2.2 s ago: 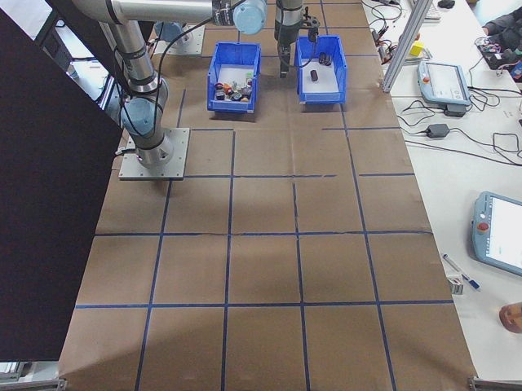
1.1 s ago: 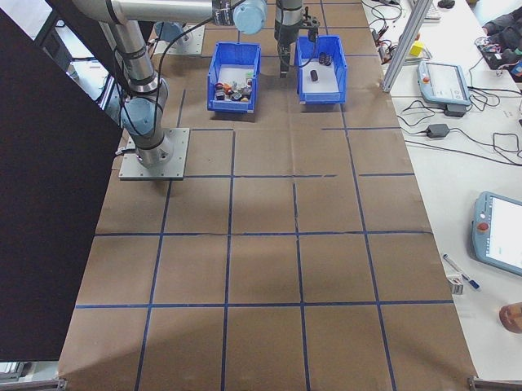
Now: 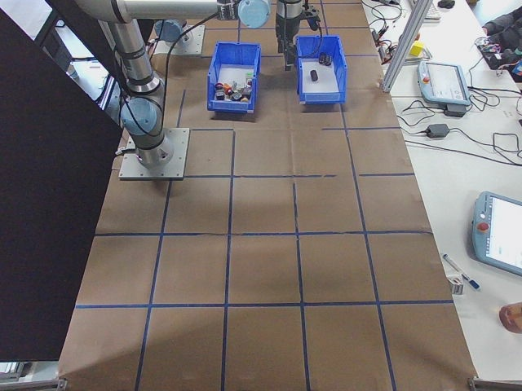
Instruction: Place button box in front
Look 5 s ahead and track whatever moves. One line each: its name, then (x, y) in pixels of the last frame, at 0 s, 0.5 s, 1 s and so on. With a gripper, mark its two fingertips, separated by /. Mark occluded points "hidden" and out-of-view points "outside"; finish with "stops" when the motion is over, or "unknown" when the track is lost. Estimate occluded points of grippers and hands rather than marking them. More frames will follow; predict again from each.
blue bin with colorful buttons: (234, 77) (234, 77) (234, 77) (234, 77) (234, 77) (234, 77) (234, 77) (234, 77) (235, 77) (243, 61) (252, 45)
blue bin with dark parts: (321, 69) (321, 69) (321, 69) (321, 69) (321, 69) (321, 69) (327, 66) (335, 62) (351, 65) (348, 95) (343, 123)
right gripper: (289, 70)/(285, 59) (296, 62)/(286, 54) (303, 54)/(287, 49) (310, 46)/(288, 44) (310, 51)/(290, 50) (309, 56)/(292, 56) (311, 53)/(300, 53) (315, 47)/(311, 47) (327, 50)/(324, 50) (325, 77)/(321, 77) (321, 103)/(317, 103)
left gripper: outside outside outside (208, 37)/(230, 37) (204, 46)/(226, 46) (201, 56)/(223, 56) (202, 63)/(223, 63) (205, 68)/(223, 68) (211, 68)/(219, 68) (218, 47)/(224, 47) (227, 27)/(231, 27)

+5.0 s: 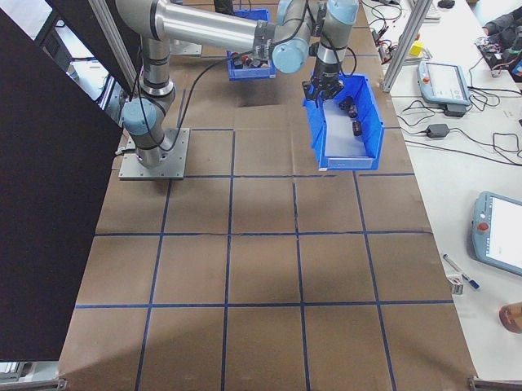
blue bin with colorful buttons: (250, 46) (278, 38) (302, 48) (325, 61) (321, 68) (317, 75) stops
blue bin with dark parts: (345, 123) (322, 128) (308, 130) (296, 132) (295, 132) (295, 132) (295, 132) (294, 131) (280, 125) (266, 119) (260, 112)
right gripper: (323, 103)/(319, 103) (298, 109)/(294, 109) (284, 112)/(279, 112) (270, 115)/(266, 115) (270, 115)/(266, 115) (270, 115)/(266, 115) (270, 115)/(266, 115) (269, 114)/(265, 114) (257, 107)/(253, 107) (245, 100)/(241, 100) (240, 93)/(236, 93)
left gripper: (225, 27)/(229, 27) (246, 24)/(250, 24) (272, 37)/(276, 37) (299, 52)/(303, 52) (299, 55)/(303, 55) (297, 57)/(302, 57) (288, 31)/(299, 36) (279, 7)/(296, 16) outside outside outside

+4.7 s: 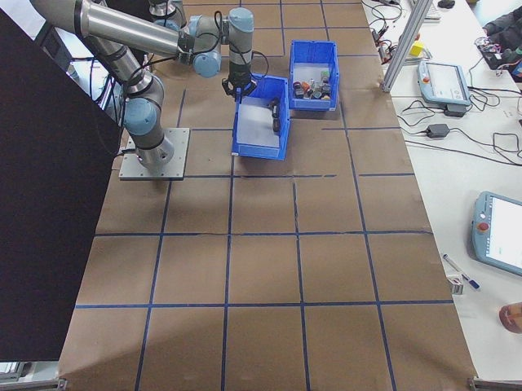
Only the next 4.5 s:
blue bin with dark parts: (261, 116) (260, 109) (258, 99) (256, 87) stops
right gripper: (241, 98)/(237, 98) (240, 91)/(236, 91) (238, 82)/(234, 82) (236, 71)/(231, 71) (238, 71)/(227, 72) (241, 72)/(224, 73) (254, 67)/(234, 67) (266, 64)/(244, 62) (268, 69)/(255, 63) (269, 74)/(267, 65)

